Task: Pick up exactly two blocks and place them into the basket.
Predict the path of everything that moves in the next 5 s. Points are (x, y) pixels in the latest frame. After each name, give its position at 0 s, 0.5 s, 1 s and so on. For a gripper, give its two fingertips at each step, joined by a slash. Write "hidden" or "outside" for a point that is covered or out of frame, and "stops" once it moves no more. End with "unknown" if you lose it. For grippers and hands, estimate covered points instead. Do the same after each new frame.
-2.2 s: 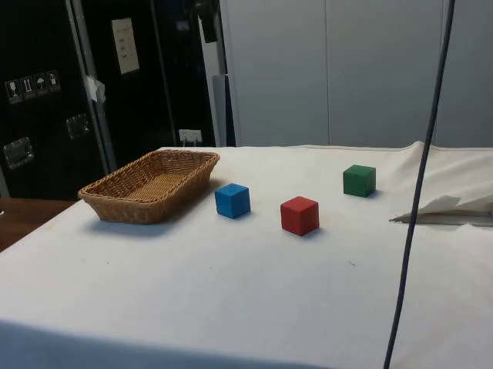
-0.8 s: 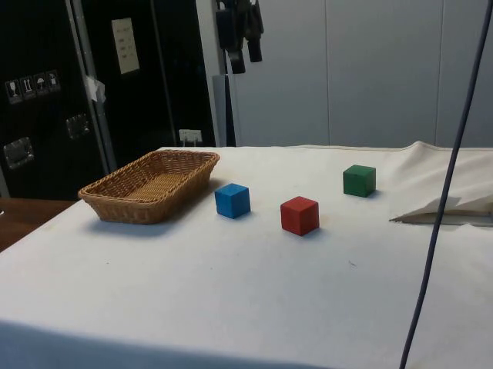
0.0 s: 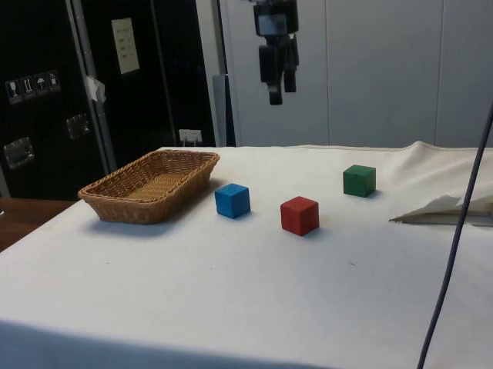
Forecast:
green block: (359, 181) (359, 181) (359, 181) (359, 181) (359, 181) (359, 181) (359, 181) (359, 181) (359, 180) (355, 175) (343, 165)
black robot gripper: (276, 104)/(290, 91) (301, 124)/(314, 112) (327, 140)/(337, 128) (346, 152)/(355, 140) (360, 165)/(370, 151) (355, 169)/(367, 155) (355, 174)/(368, 158) (354, 178)/(368, 162) (356, 183)/(367, 168) (353, 181)/(361, 168) (341, 170)/(349, 158)

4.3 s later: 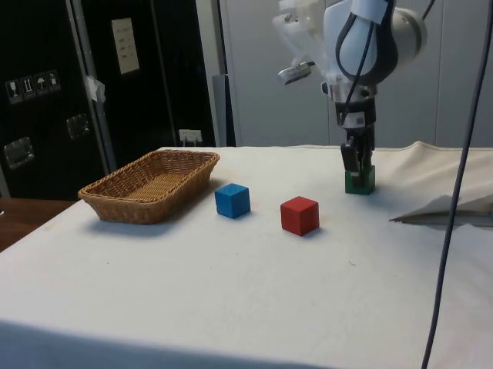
green block: (360, 179) (348, 169) (336, 158) (324, 145) (309, 130) (289, 125) (272, 120) (266, 117) (243, 126) (225, 127) (203, 131)
black robot gripper: (357, 185)/(366, 172) (346, 174)/(354, 162) (334, 163)/(342, 152) (321, 150)/(330, 139) (307, 135)/(315, 125) (286, 129)/(294, 119) (269, 123)/(277, 113) (264, 120)/(270, 111) (241, 131)/(247, 121) (222, 132)/(230, 122) (200, 135)/(208, 125)

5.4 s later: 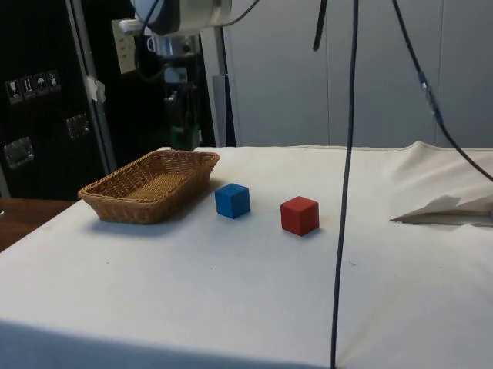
green block: (185, 138) (176, 159) (176, 174) stops
black robot gripper: (181, 142)/(190, 132) (171, 163)/(181, 153) (169, 162)/(184, 149) (172, 155)/(188, 141) (183, 141)/(199, 128) (196, 135)/(213, 122) (207, 137)/(225, 124) (216, 152)/(234, 139) (224, 168)/(243, 155) (218, 186)/(239, 171) (216, 202)/(237, 184)

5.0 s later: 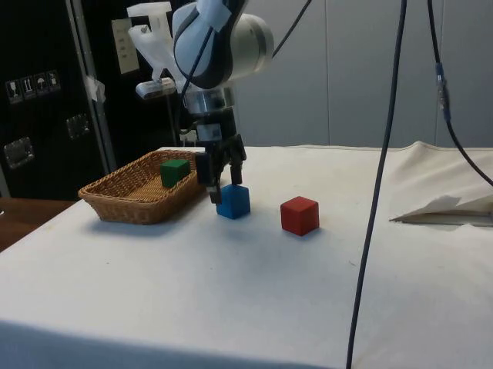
blue block: (233, 201) (234, 201) (234, 201) (234, 201) (234, 201) (234, 200) (230, 194) (220, 170) (201, 151) (175, 157) (149, 175)
black robot gripper: (216, 202)/(237, 184) (216, 199)/(238, 182) (218, 196)/(239, 180) (221, 200)/(240, 183) (223, 205)/(241, 188) (226, 208)/(240, 192) (225, 202)/(236, 187) (214, 177)/(226, 164) (196, 158)/(208, 145) (170, 164)/(183, 151) (143, 182)/(156, 168)

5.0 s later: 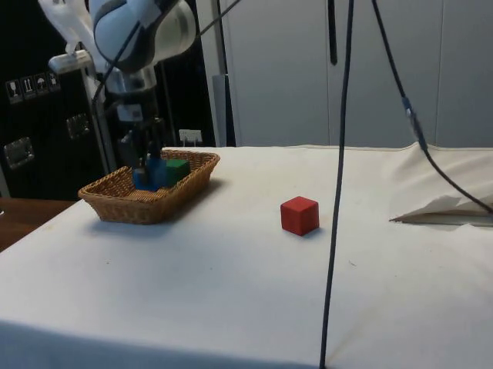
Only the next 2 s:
blue block: (149, 175) (144, 191) stops
black robot gripper: (143, 182)/(156, 168) (136, 198)/(152, 182) (133, 198)/(154, 180) (137, 183)/(160, 165) (145, 163)/(166, 147)

